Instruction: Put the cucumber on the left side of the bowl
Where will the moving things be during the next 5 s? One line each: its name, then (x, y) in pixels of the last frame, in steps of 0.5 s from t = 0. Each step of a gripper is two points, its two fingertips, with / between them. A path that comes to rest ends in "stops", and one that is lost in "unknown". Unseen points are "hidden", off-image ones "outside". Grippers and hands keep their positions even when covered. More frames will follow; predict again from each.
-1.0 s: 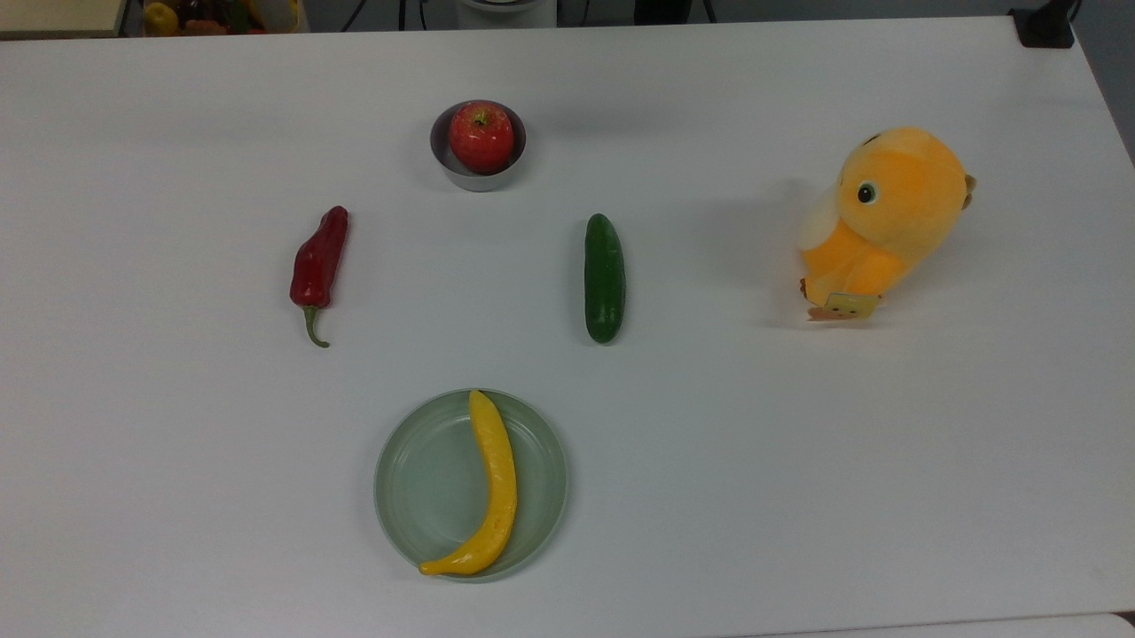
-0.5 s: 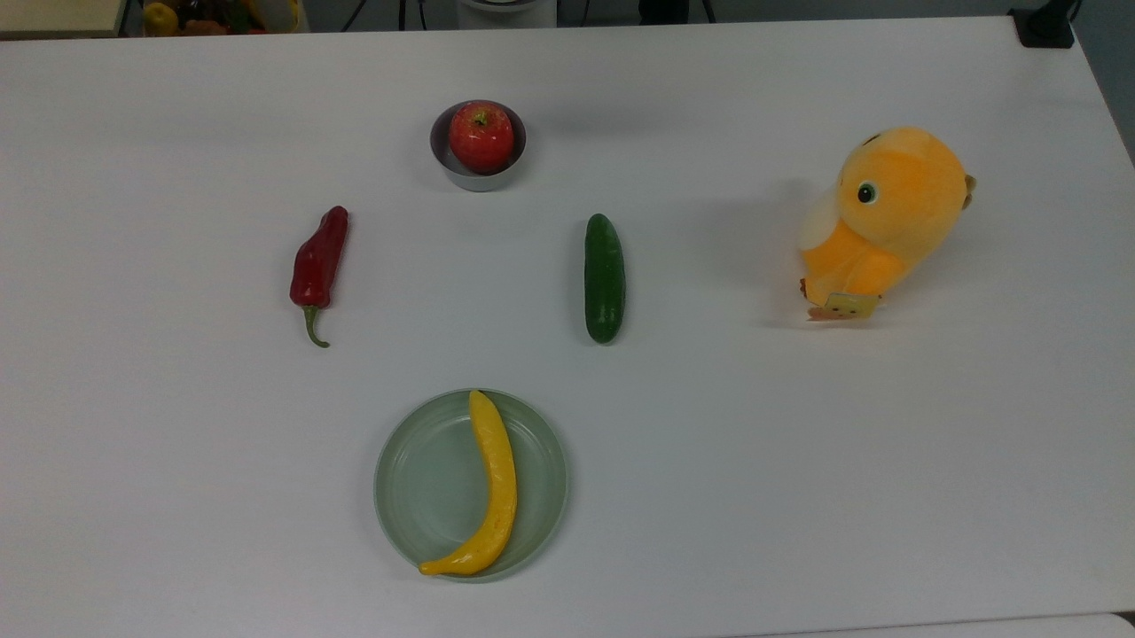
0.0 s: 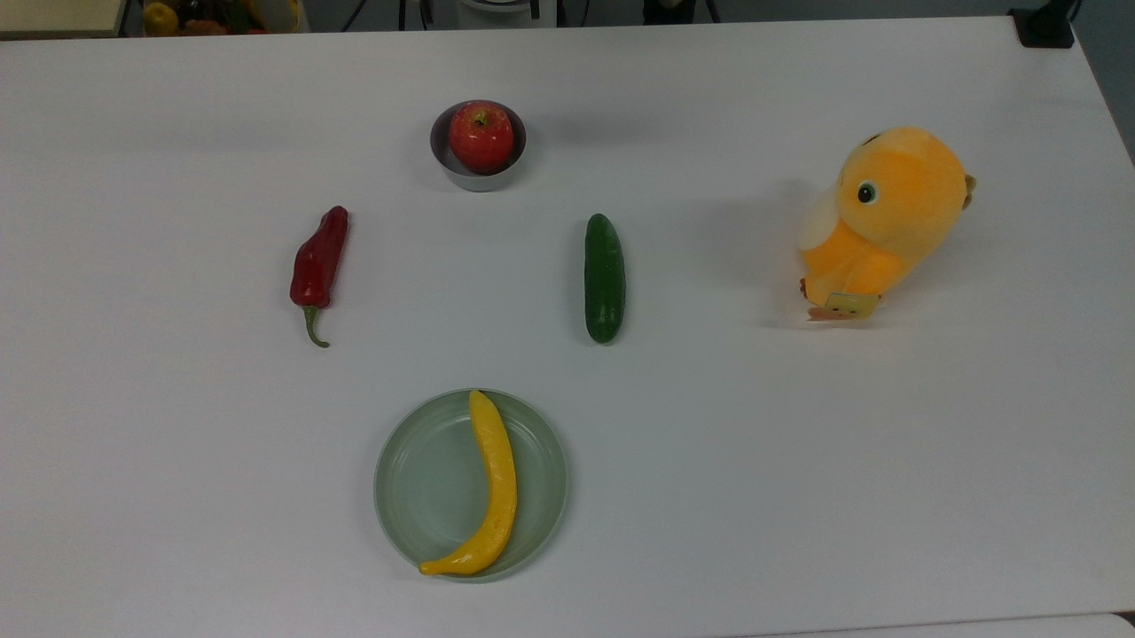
green cucumber: (605, 278) (605, 278) (605, 278) (605, 278) (605, 278) (607, 277) (606, 258) (577, 135) (560, 74) (558, 109) (567, 147)
gripper: (435, 16)/(530, 12) (484, 123)/(573, 115) (525, 209)/(605, 197) (564, 265)/(638, 255) (572, 273)/(639, 264) (589, 275)/(626, 270) (588, 259)/(626, 254) (554, 121)/(597, 117) (538, 59)/(579, 56) (536, 95)/(574, 93) (551, 141)/(586, 137)

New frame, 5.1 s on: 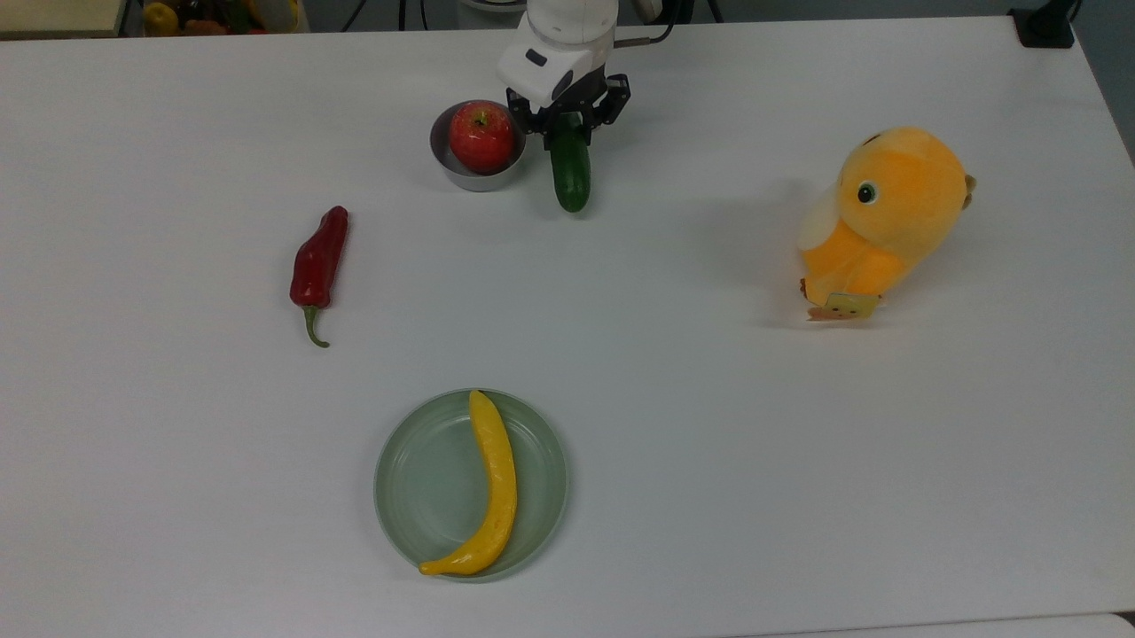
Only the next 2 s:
gripper: (549, 147)/(584, 143) (548, 157)/(583, 152) (534, 155)/(593, 148) (529, 154)/(597, 146) (533, 137)/(607, 129)

